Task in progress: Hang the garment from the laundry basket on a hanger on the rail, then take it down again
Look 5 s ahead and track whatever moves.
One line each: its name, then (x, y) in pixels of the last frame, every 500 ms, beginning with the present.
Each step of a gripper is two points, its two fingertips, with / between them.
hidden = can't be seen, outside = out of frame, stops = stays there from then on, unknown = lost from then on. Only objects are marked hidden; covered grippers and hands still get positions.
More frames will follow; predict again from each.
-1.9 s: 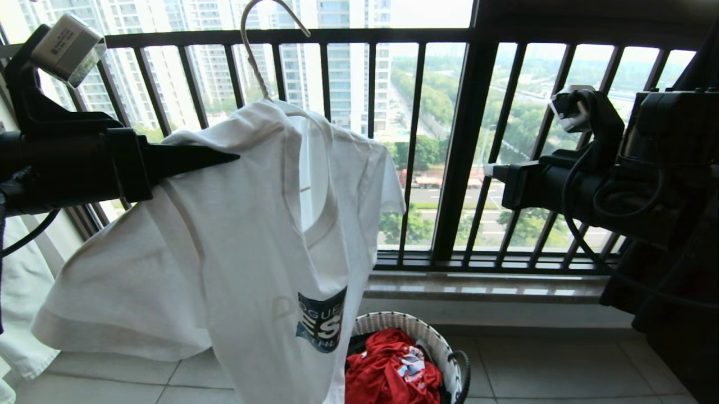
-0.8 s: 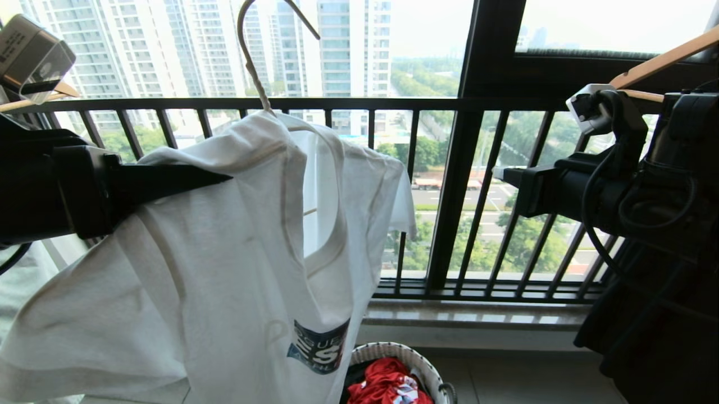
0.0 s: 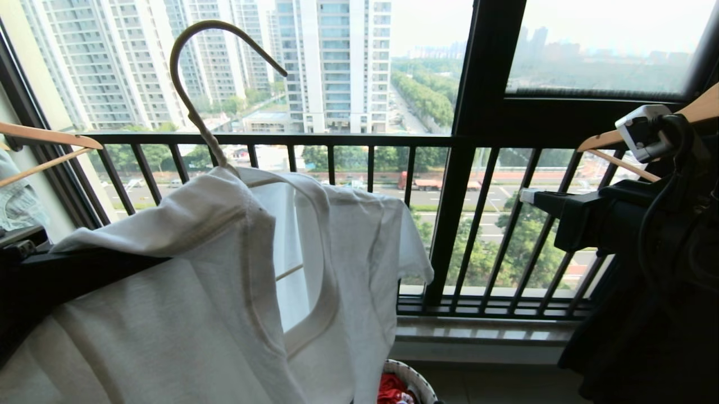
white printed T-shirt: (213, 301) (209, 310) (204, 305) (200, 296) (182, 281) (159, 259) (157, 236) (161, 227) (161, 228) (165, 228) (173, 237)
gold metal hanger: (230, 219) (225, 235) (215, 226) (203, 214) (180, 188) (146, 144) (135, 109) (139, 99) (145, 102) (153, 102) (166, 115)
robot's left gripper: (174, 236)/(174, 238) (173, 253)/(172, 255) (158, 249)/(157, 252) (149, 248)/(147, 251) (131, 212)/(132, 213) (81, 163)/(84, 162) (87, 124)/(92, 123) (92, 112)/(97, 111) (106, 119)/(111, 118) (118, 112)/(123, 112) (137, 121)/(143, 120)

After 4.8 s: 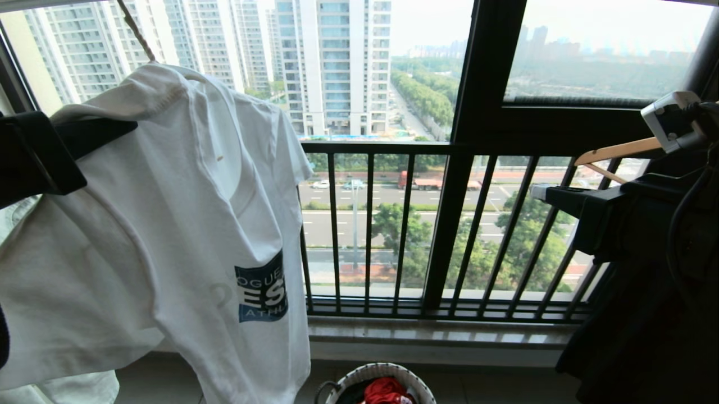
white printed T-shirt: (169, 236) (179, 240) (189, 245) (183, 253) (177, 261) (179, 270) (183, 277) (188, 281) (193, 285) stops
gold metal hanger: (162, 112) (174, 119) (185, 126) (189, 131) (193, 137) (197, 150) (201, 163) (204, 174) (208, 184) (209, 189) (210, 190)
robot's left gripper: (129, 120)/(134, 120) (150, 130)/(155, 130) (137, 133)/(172, 131) (80, 125)/(135, 120) (30, 118)/(82, 109) (55, 107)/(57, 107) (55, 99)/(57, 98) (41, 92)/(43, 91) (45, 94)/(47, 94) (51, 100)/(53, 99) (69, 124)/(71, 123)
robot's right gripper: (537, 189)/(538, 188) (536, 190)/(537, 190) (535, 190)/(536, 190) (535, 191)/(536, 190) (534, 193)/(535, 193) (536, 204)/(537, 203) (537, 205)/(538, 205) (536, 210)/(537, 209) (538, 211)/(539, 210) (536, 211)/(537, 211) (530, 214)/(531, 214)

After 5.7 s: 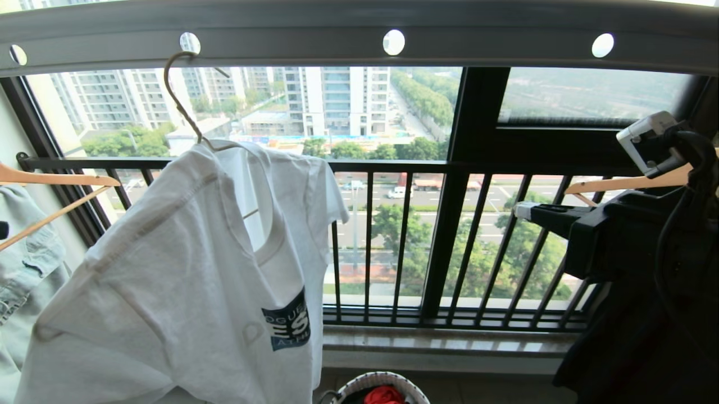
white printed T-shirt: (197, 287) (192, 286) (189, 285) (194, 284) (198, 286) (202, 286) (197, 285) (196, 285) (186, 289) (166, 292) (172, 293)
gold metal hanger: (210, 191) (207, 190) (205, 189) (208, 189) (213, 191) (214, 191) (209, 191) (206, 190) (195, 192) (176, 198) (183, 202)
robot's left gripper: (11, 222)/(13, 222) outside outside outside outside/(55, 362) (40, 321)/(113, 364) (64, 300)/(136, 337) (77, 310)/(123, 334) (82, 331)/(87, 334) (55, 359)/(60, 362) (36, 350)/(70, 370)

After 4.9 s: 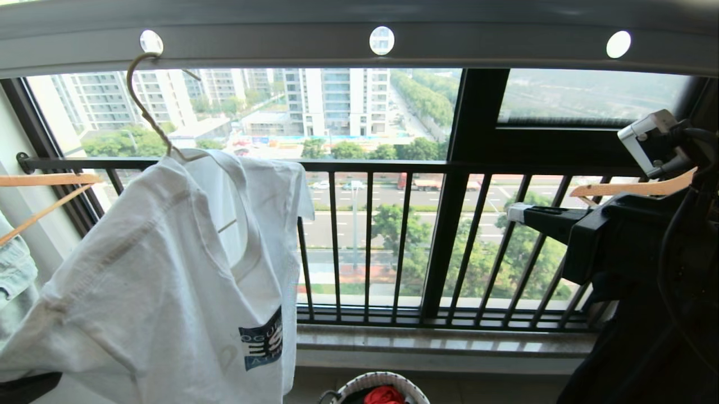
white printed T-shirt: (167, 293) (200, 290) (220, 270) (230, 256) (222, 270) (188, 287) (201, 280) (212, 278) (214, 284) (207, 288) (195, 292)
gold metal hanger: (180, 203) (204, 197) (226, 185) (235, 177) (219, 188) (188, 201) (200, 197) (215, 194) (225, 196) (222, 200) (219, 204)
robot's left gripper: (39, 352)/(67, 368) (35, 355)/(92, 391) (48, 355)/(115, 396) (20, 342)/(97, 387) outside/(77, 325) (22, 215)/(108, 249) (89, 182)/(163, 219) (169, 212)/(190, 226) (178, 207)/(182, 210) (184, 222)/(188, 225) (180, 220)/(184, 222)
robot's right gripper: (513, 209)/(514, 209) (513, 209)/(514, 209) (512, 211)/(513, 210) (512, 210)/(513, 210) (512, 210)/(513, 210) (512, 210)/(513, 210) (512, 211)/(512, 210) (512, 211)/(512, 210) (502, 216)/(503, 216) (469, 203)/(470, 202) (338, 196)/(372, 180)

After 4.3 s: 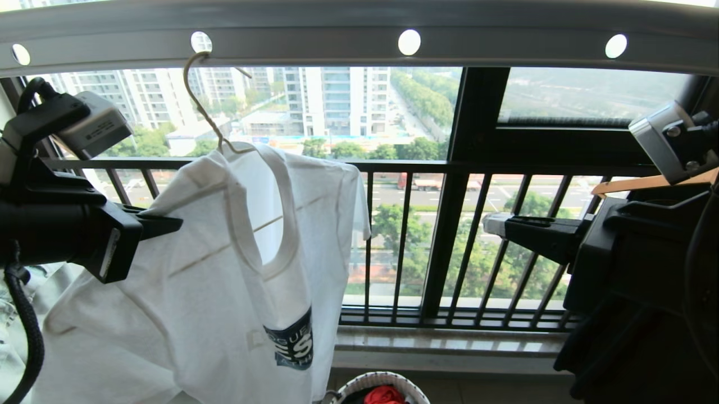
white printed T-shirt: (211, 286) (199, 291) (188, 295) (189, 294) (190, 295) (188, 295) (187, 295) (197, 295) (207, 293) stops
gold metal hanger: (224, 199) (220, 203) (217, 206) (220, 208) (221, 208) (221, 207) (220, 206) (226, 208) (230, 212) stops
robot's left gripper: (181, 218)/(185, 221) (184, 223)/(189, 226) (170, 209)/(175, 212) (172, 209)/(177, 212) (171, 209)/(175, 211) (169, 207)/(173, 210) (167, 207)/(172, 210) (173, 211)/(178, 214) (178, 215)/(182, 218) stops
robot's right gripper: (488, 219)/(489, 218) (384, 202)/(402, 191) (293, 197)/(349, 170) (262, 199)/(331, 168) (257, 208)/(328, 174) (291, 188)/(313, 177) (310, 176)/(311, 175) (338, 162)/(339, 162) (353, 151)/(354, 150) (352, 141)/(353, 140) (332, 158)/(366, 142)

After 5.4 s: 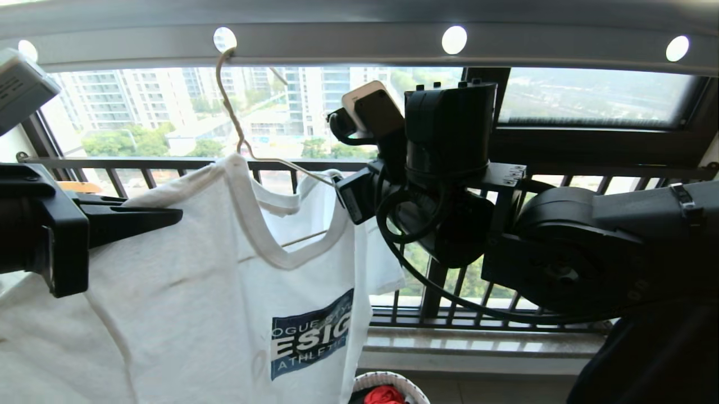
white printed T-shirt: (207, 295) (202, 295) (219, 293) (238, 292) (245, 288) (242, 282) (241, 285) stops
gold metal hanger: (237, 213) (237, 211) (246, 210) (255, 208) (260, 203) (262, 196) stops
robot's left gripper: (180, 209)/(183, 211) (184, 208)/(187, 211) (187, 212)/(191, 215) (201, 222)/(204, 225) (223, 204)/(227, 207) (225, 203)/(229, 206) (220, 201)/(224, 203) stops
robot's right gripper: (333, 179)/(382, 152) (345, 193)/(404, 160) (366, 202)/(402, 183) (394, 218)/(395, 217) (419, 195)/(420, 194) (396, 200)/(419, 175) (375, 187)/(400, 149) (362, 186)/(382, 146) (362, 182)/(380, 146) (363, 199)/(381, 163) (355, 191)/(371, 158)

